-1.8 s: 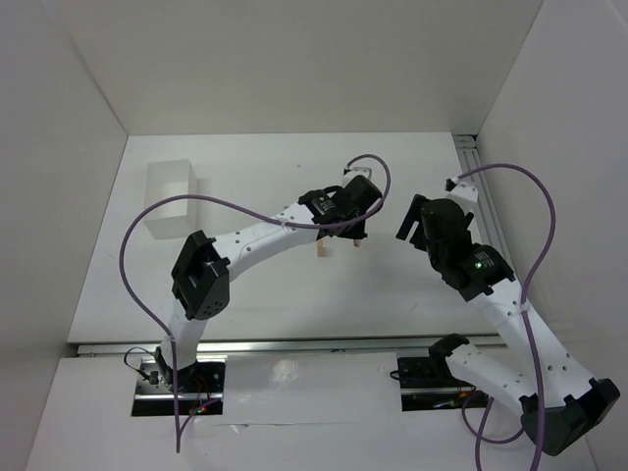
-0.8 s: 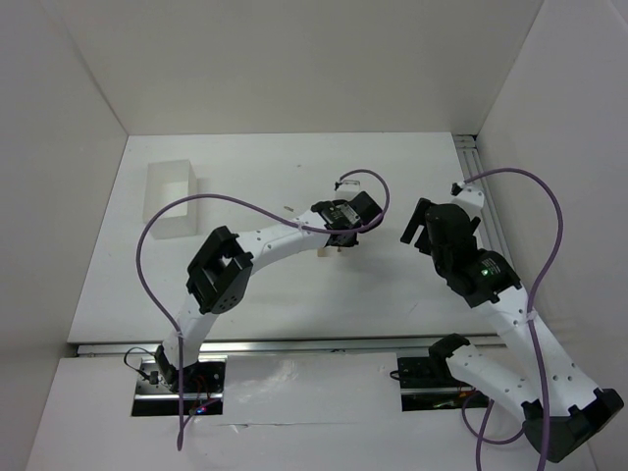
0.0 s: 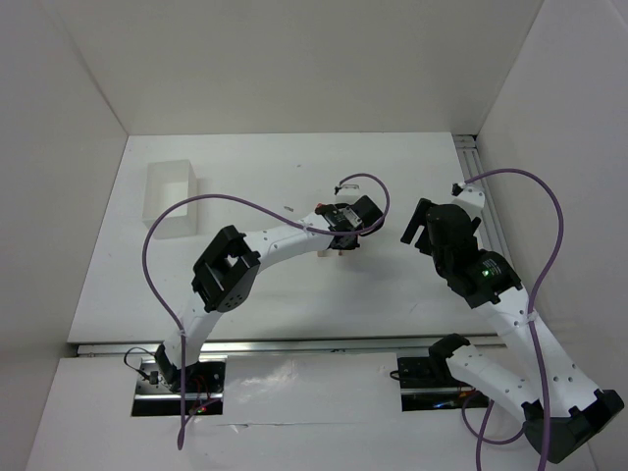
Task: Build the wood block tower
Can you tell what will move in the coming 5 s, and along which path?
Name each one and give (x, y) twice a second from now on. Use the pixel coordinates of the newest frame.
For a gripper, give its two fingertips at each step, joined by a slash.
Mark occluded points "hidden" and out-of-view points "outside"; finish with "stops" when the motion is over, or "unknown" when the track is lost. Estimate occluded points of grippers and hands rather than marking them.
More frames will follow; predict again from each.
robot's left gripper: (339, 242)/(344, 242) (338, 241)/(343, 241) (335, 239)/(341, 239) (332, 241)/(338, 240) (333, 242)/(338, 242) (333, 244)/(338, 244) (334, 245)/(339, 245) (334, 246)/(339, 246) (330, 254)/(342, 254) (333, 253)/(340, 253) (338, 249)/(343, 250)

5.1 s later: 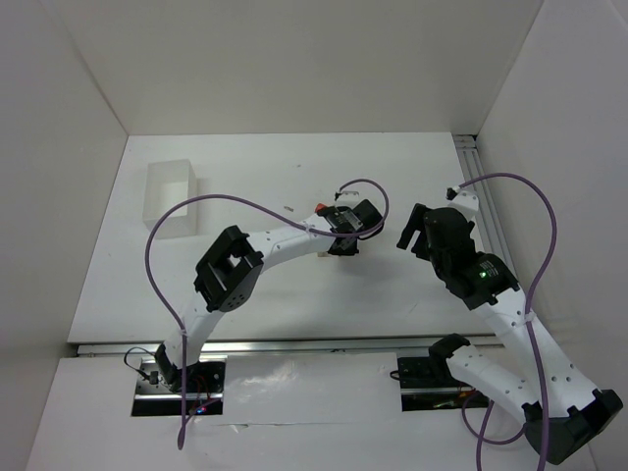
robot's left gripper: (338, 250)/(343, 250) (335, 250)/(344, 251) (329, 251)/(351, 252) (335, 249)/(349, 249) (339, 246)/(345, 246) (338, 246)/(343, 246) (338, 246)/(344, 246) (332, 246)/(349, 246) (331, 230)/(352, 230) (272, 186)/(292, 181) (250, 214)/(270, 209)
robot's right gripper: (405, 231)/(435, 241) (404, 231)/(435, 241) (403, 233)/(434, 243) (403, 233)/(434, 243) (403, 233)/(434, 243) (403, 233)/(433, 243) (402, 233)/(433, 243) (401, 234)/(432, 243) (401, 233)/(432, 243) (352, 206)/(375, 209) (330, 200)/(346, 209)

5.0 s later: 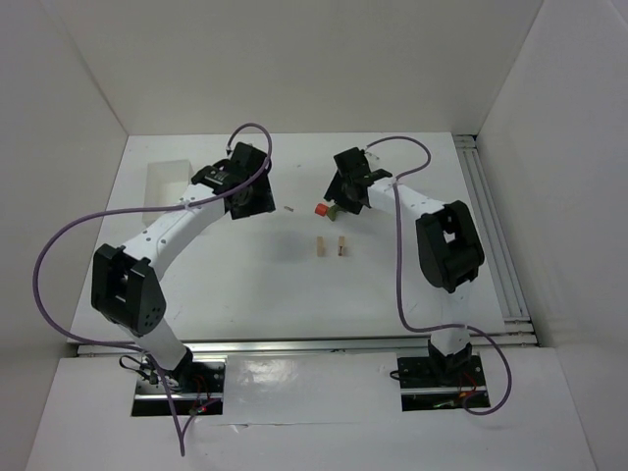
green block: (337, 210) (337, 210) (336, 209) (335, 203) (332, 193) (320, 201) (318, 203) (320, 205) (316, 208) stops
robot's left gripper: (250, 214)/(270, 209) (246, 215)/(267, 210) (246, 216)/(265, 211) (247, 216)/(267, 212) (268, 198)/(289, 193) (293, 200)/(311, 195) (299, 197)/(316, 191) (306, 203)/(319, 197) stops
robot's right gripper: (329, 199)/(345, 208) (328, 194)/(340, 202) (330, 198)/(340, 204) (334, 205)/(335, 205) (329, 190)/(330, 191) (317, 199)/(319, 199) (317, 201)/(318, 201) (317, 203)/(317, 203) (315, 205)/(316, 205) stops

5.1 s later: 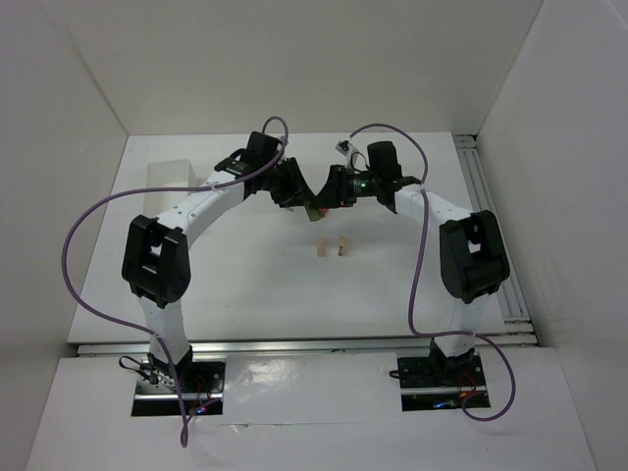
green block: (313, 209) (309, 196) (338, 207) (371, 232) (378, 245) (377, 247) (376, 247) (376, 247) (376, 247) (375, 247) (368, 243)
robot's left gripper: (306, 203)/(315, 198) (285, 183)/(295, 179) (343, 195)/(353, 193) (371, 222)/(381, 224) (377, 236)/(386, 241) (378, 238)/(391, 245) (381, 236)/(395, 244) (299, 182)/(316, 183) (255, 209)/(272, 206) (250, 205)/(267, 202) (248, 204)/(265, 201)
robot's right gripper: (309, 206)/(317, 205) (340, 189)/(359, 192) (419, 210)/(440, 227) (435, 230)/(457, 249) (436, 236)/(457, 256) (437, 236)/(458, 257) (433, 237)/(454, 257) (392, 256)/(413, 272) (366, 254)/(389, 267) (363, 242)/(382, 252) (354, 236)/(371, 247)

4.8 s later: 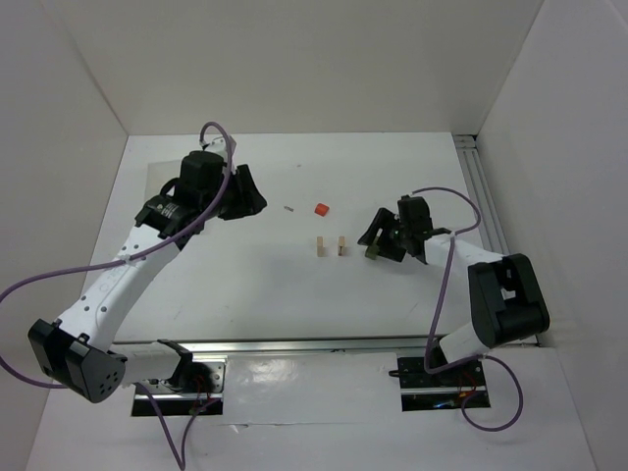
green block: (374, 247) (364, 239) (365, 239) (365, 239) (365, 239) (365, 239) (365, 237) (366, 230) (369, 234) stops
robot's right gripper: (359, 241)/(378, 252) (351, 227)/(368, 237) (359, 212)/(387, 215) (350, 239)/(379, 235) (353, 241)/(381, 235) (355, 241)/(379, 236) (356, 242)/(377, 237) (358, 231)/(380, 230) (363, 232)/(385, 236) stops

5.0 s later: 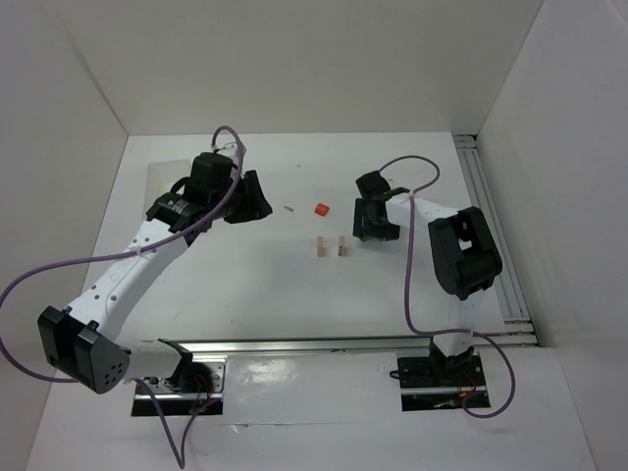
green block: (372, 235) (372, 235) (372, 235) (372, 235) (372, 235) hidden (329, 225) (329, 228) (350, 218) (372, 213) (378, 212)
robot's left gripper: (255, 211)/(271, 209) (256, 212)/(272, 210) (257, 213)/(272, 211) (257, 213)/(272, 211) (257, 213)/(273, 211) (253, 214)/(268, 212) (245, 212)/(261, 209) (242, 210)/(258, 208) (265, 235)/(275, 233) (294, 250)/(295, 250) (308, 247)/(308, 247)
robot's right gripper: (362, 236)/(387, 238) (362, 236)/(387, 237) (361, 236)/(383, 236) (361, 235)/(384, 235) (362, 234)/(383, 234) (356, 206)/(378, 209) (321, 220)/(345, 222) (321, 226)/(344, 228) (334, 217)/(357, 220) (368, 207)/(392, 213) (370, 209)/(394, 215)

